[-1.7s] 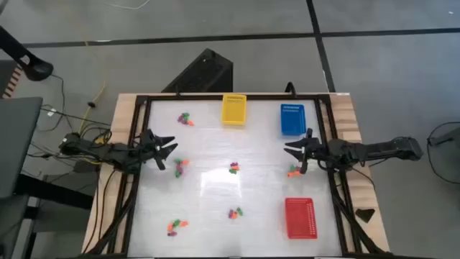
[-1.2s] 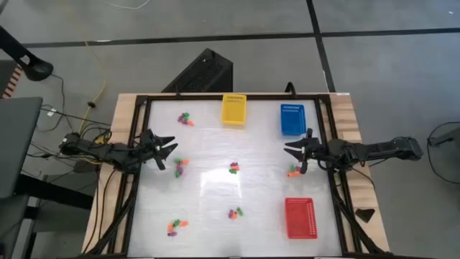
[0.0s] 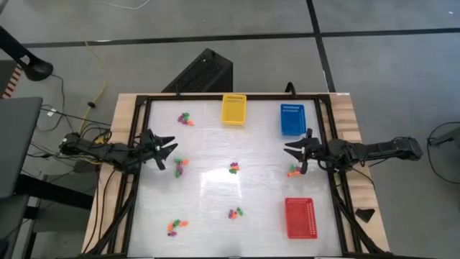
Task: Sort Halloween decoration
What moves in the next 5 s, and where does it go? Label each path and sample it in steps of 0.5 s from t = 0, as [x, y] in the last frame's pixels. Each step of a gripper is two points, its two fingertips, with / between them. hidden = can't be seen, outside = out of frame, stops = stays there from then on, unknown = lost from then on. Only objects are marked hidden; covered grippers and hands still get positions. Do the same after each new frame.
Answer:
robot's left gripper: [174, 137]/[177, 143] [174, 137]/[177, 143] [174, 137]/[177, 143] [167, 126]/[171, 131] [166, 121]/[170, 127] [167, 122]/[171, 128] stops
robot's right gripper: [282, 150]/[283, 145] [282, 149]/[284, 144] [282, 149]/[284, 144] [283, 145]/[284, 140] [280, 133]/[282, 128] [223, 141]/[225, 136] [186, 154]/[186, 148] [181, 162]/[181, 154] [183, 165]/[183, 157] [184, 165]/[184, 158] [186, 161]/[186, 158]

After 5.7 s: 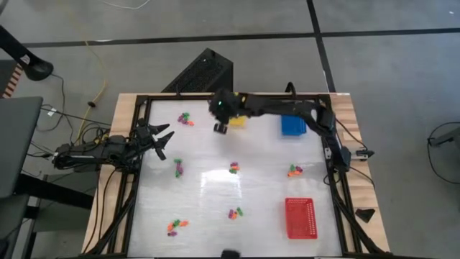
robot's right gripper: [216, 114]/[217, 111] [231, 100]/[233, 97] [230, 107]/[234, 100] [246, 145]/[250, 138] [276, 169]/[281, 162] [287, 173]/[294, 169] [290, 169]/[296, 166] [295, 164]/[295, 164] [291, 160]/[291, 159] [288, 163]/[294, 159] [292, 164]/[299, 159]

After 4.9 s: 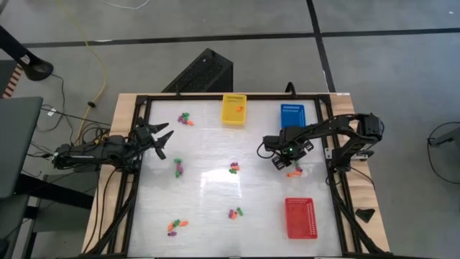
green Halloween decoration: [296, 164] [296, 165] hidden hidden hidden hidden [288, 114] stops
robot's left gripper: [168, 123]/[173, 130] [168, 123]/[173, 130] [168, 123]/[173, 130] [168, 123]/[173, 129] [168, 123]/[173, 129] [168, 123]/[173, 129] [168, 123]/[173, 130] [168, 123]/[173, 129] [160, 115]/[165, 119] [160, 115]/[166, 120] [164, 119]/[170, 125]
robot's right gripper: [291, 163]/[298, 159] [294, 165]/[301, 161] [296, 157]/[297, 156] [287, 127]/[289, 126] [291, 116]/[294, 115] [286, 120]/[294, 116] [276, 155]/[284, 150] [288, 168]/[297, 163] [294, 162]/[302, 158] [292, 166]/[300, 163] [295, 171]/[303, 170]

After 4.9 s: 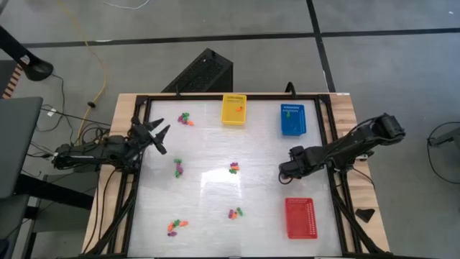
robot's left gripper: [163, 119]/[169, 124] [165, 120]/[170, 125] [165, 120]/[170, 125] [165, 120]/[170, 125] [167, 121]/[171, 127] [167, 122]/[171, 128] [170, 128]/[174, 133] [175, 137]/[177, 143] [171, 134]/[175, 139] stops
robot's right gripper: [293, 171]/[302, 169] [299, 166]/[299, 166] [284, 170]/[284, 170] [296, 207]/[297, 207] [297, 214]/[302, 213] [256, 186]/[260, 182] [200, 161]/[201, 156] [179, 155]/[180, 150] [177, 156]/[178, 149] [176, 159]/[178, 151] [179, 162]/[180, 154]

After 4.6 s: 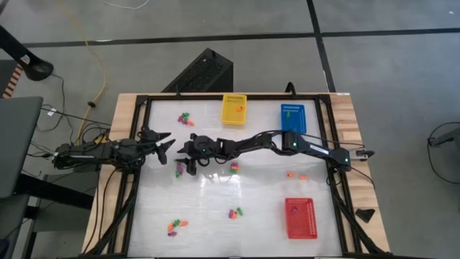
green Halloween decoration: [178, 161] [178, 161] [177, 161] [181, 156] [211, 167] [225, 178] hidden hidden hidden hidden hidden
robot's left gripper: [171, 133]/[175, 139] [171, 131]/[175, 137] [171, 131]/[175, 137] [172, 132]/[175, 138] [173, 137]/[176, 143] [175, 142]/[178, 147] stops
robot's right gripper: [177, 159]/[178, 152] [179, 163]/[180, 156] [181, 165]/[181, 162] [178, 157]/[178, 155] [225, 127]/[225, 127] [233, 156]/[233, 155] [222, 174]/[223, 172] [219, 181]/[222, 175] [219, 181]/[222, 175] [223, 183]/[225, 179] [223, 176]/[224, 174]

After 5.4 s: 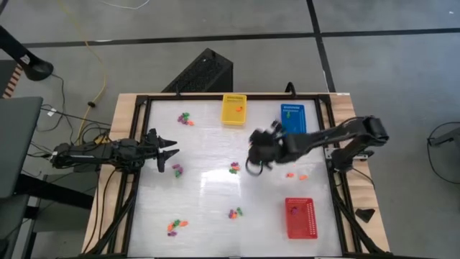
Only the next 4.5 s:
robot's right gripper: [256, 137]/[258, 134] [287, 119]/[290, 118] [288, 117]/[295, 114] [257, 135]/[264, 129] [240, 205]/[241, 196] [237, 219]/[238, 209] [232, 219]/[232, 208] [234, 222]/[233, 212] stops

